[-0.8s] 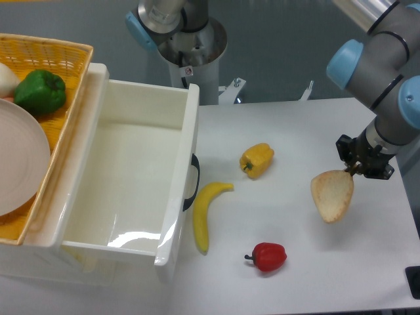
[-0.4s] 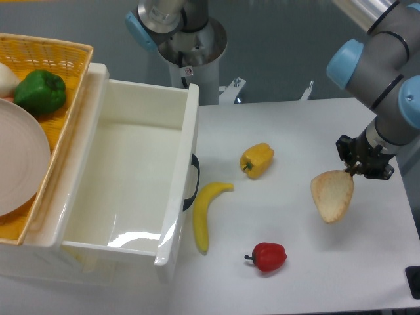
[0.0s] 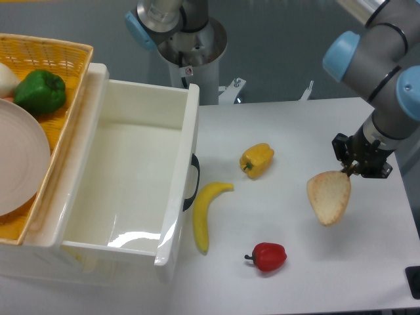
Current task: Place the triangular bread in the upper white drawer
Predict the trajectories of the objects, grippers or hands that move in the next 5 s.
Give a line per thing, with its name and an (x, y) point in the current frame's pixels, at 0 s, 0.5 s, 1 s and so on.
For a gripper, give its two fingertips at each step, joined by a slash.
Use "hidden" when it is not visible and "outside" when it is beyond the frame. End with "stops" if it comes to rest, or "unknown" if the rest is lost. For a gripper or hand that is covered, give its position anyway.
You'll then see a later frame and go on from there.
triangular bread: (329, 197) (312, 180) (280, 163) (221, 151) (175, 153) (148, 162) (135, 169) (147, 174) (159, 178) stops
gripper: (346, 172)/(346, 172) (329, 161)/(329, 161) (302, 131)/(302, 131) (237, 123)/(237, 123) (183, 129)/(183, 129) (159, 140)/(159, 140) (157, 150)/(150, 143) (163, 160)/(142, 139) (173, 161)/(143, 135) (245, 152)/(205, 131) (307, 160)/(269, 140)

